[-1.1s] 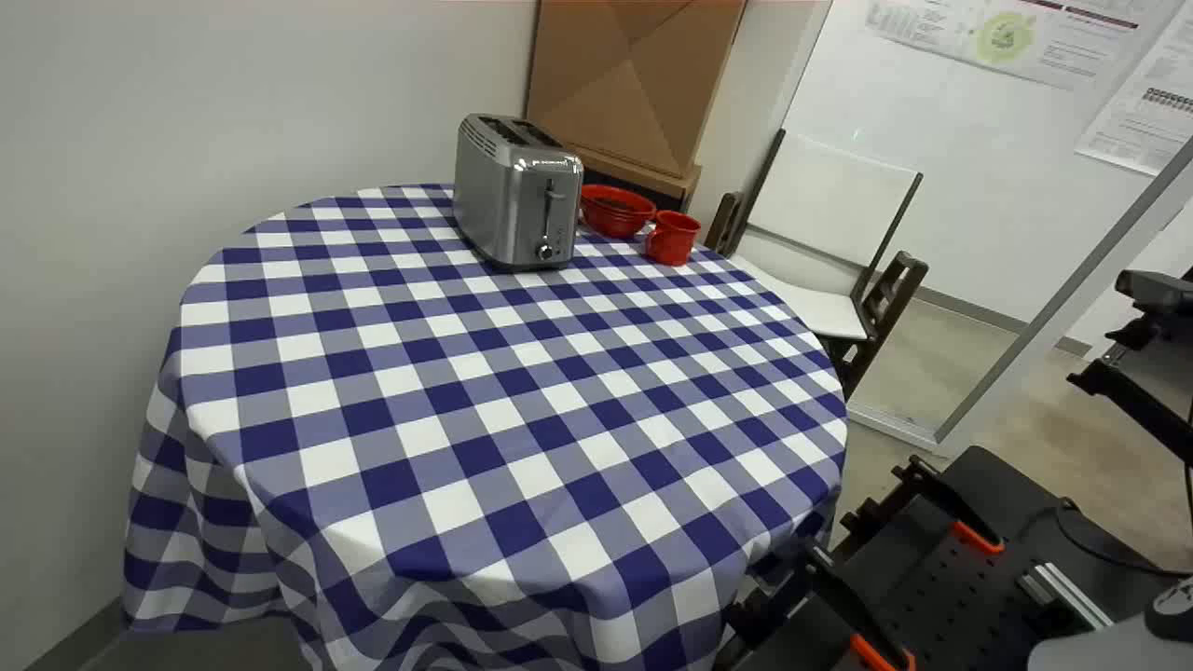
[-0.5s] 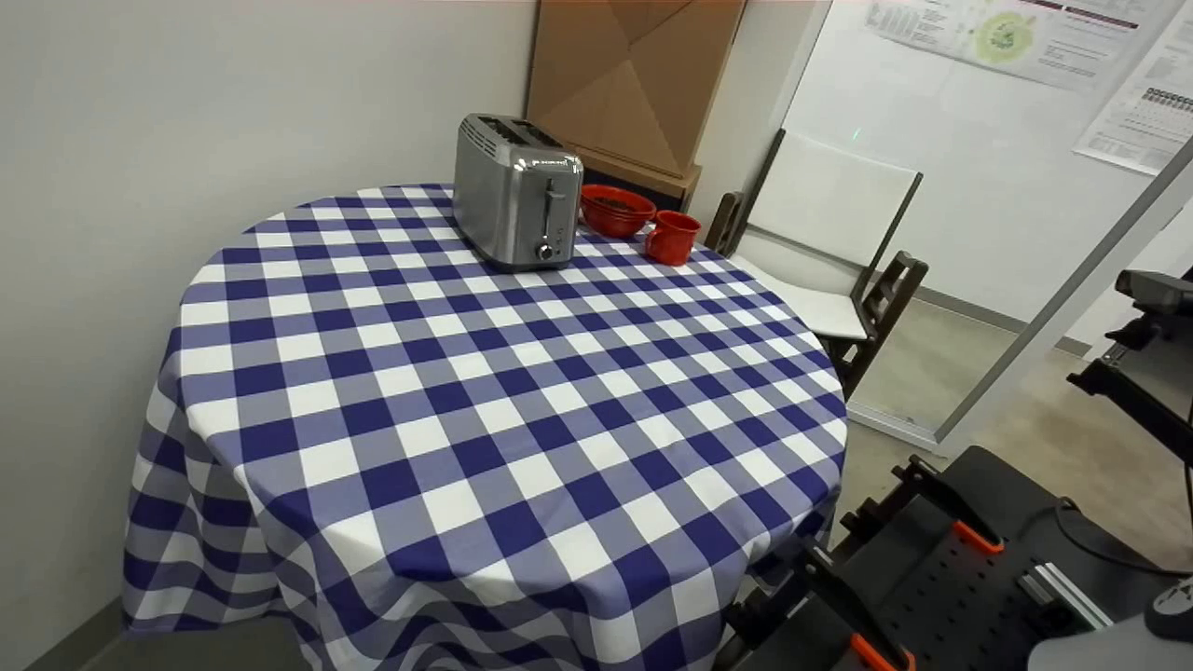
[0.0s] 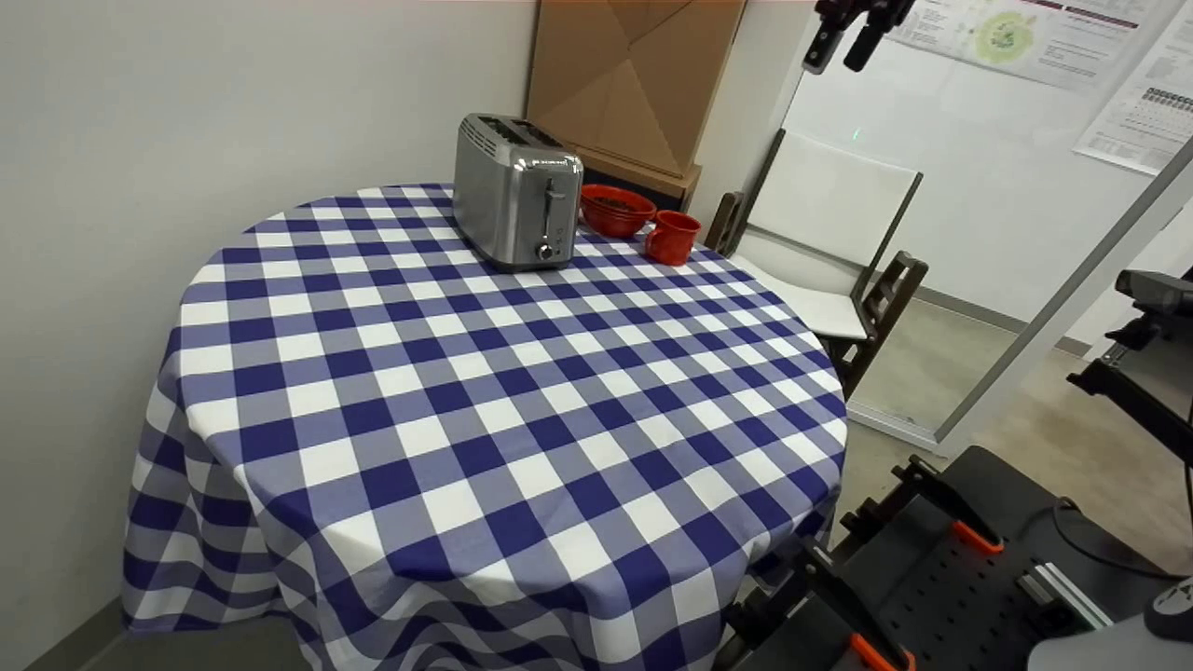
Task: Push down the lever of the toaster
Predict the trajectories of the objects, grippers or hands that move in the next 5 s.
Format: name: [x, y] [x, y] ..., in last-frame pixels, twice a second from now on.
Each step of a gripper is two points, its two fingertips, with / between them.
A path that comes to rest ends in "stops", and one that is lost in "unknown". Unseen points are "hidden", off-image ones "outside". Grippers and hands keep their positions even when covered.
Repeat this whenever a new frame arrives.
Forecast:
black toaster lever: [555, 194] [555, 194] [555, 194] [555, 194] [555, 195] [554, 201] [549, 224] stops
gripper: [849, 67]/[811, 71] [731, 109]/[689, 115] [629, 149]/[609, 152] [581, 167]/[580, 168] [556, 181]/[556, 181] [548, 200]/[548, 200] [547, 225]/[546, 225] [547, 229]/[546, 229] [564, 229]/[563, 229] [630, 179]/[628, 179] [719, 167]/[689, 166]

